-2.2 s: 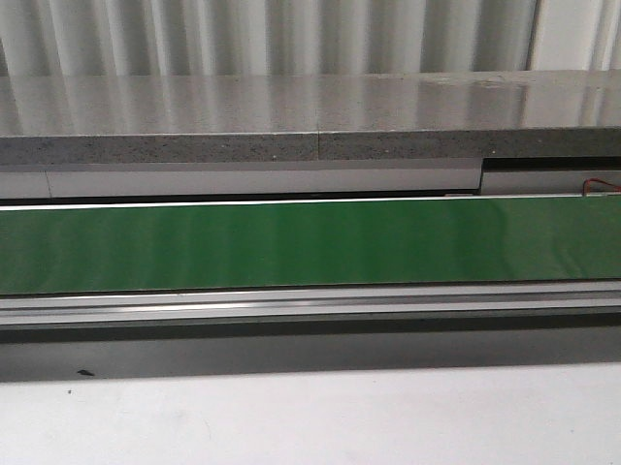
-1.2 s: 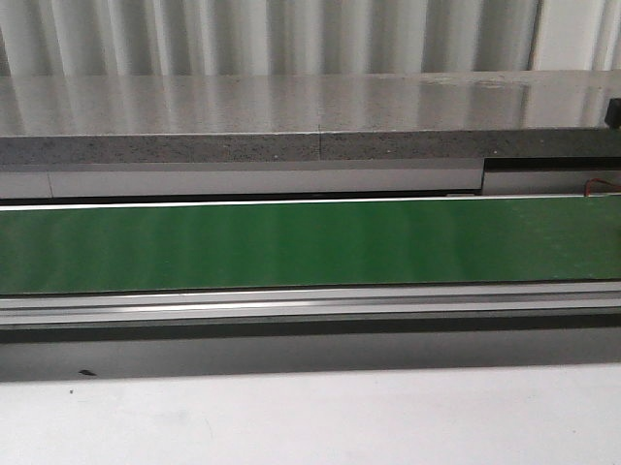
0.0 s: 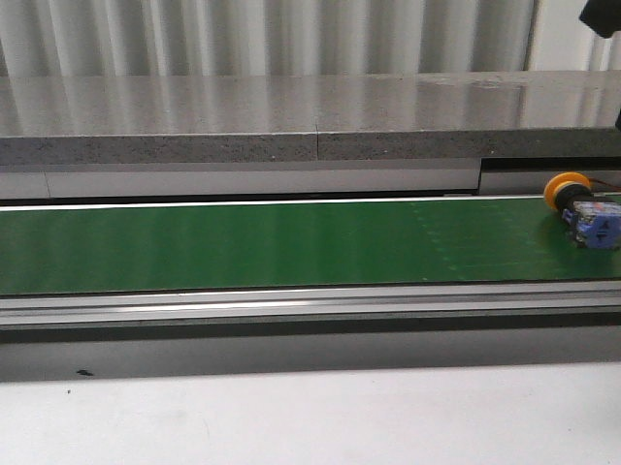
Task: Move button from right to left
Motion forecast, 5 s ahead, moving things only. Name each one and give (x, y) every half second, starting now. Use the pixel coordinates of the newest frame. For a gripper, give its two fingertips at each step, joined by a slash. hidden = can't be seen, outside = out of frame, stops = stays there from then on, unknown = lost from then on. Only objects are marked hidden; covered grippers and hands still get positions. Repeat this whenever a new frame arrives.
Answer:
yellow push button with blue base: (585, 211) (541, 213) (497, 214) (455, 215) (411, 216) (367, 218) (323, 218) (279, 219) (233, 221) (188, 222) (152, 224)
robot's left gripper: outside outside outside outside outside outside outside outside (63, 194)/(157, 172) (112, 211)/(202, 205) (120, 255)/(195, 257)

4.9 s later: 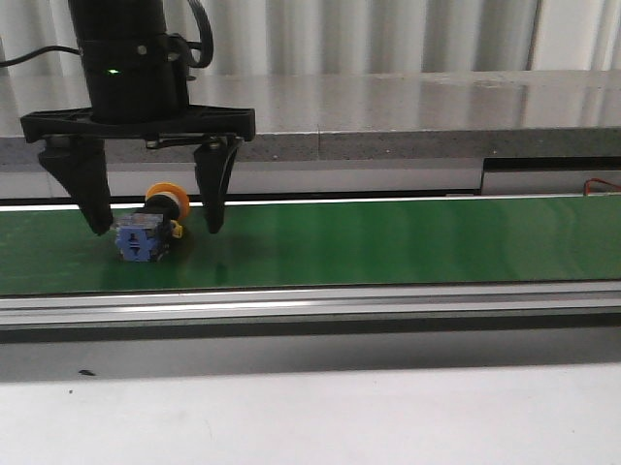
yellow push button with blue base: (152, 224) (150, 223) (47, 151) hidden hidden hidden hidden hidden hidden hidden hidden
robot's left gripper: (118, 256)/(204, 257) (135, 252)/(173, 253) (40, 172)/(78, 171) outside outside outside outside outside outside outside outside

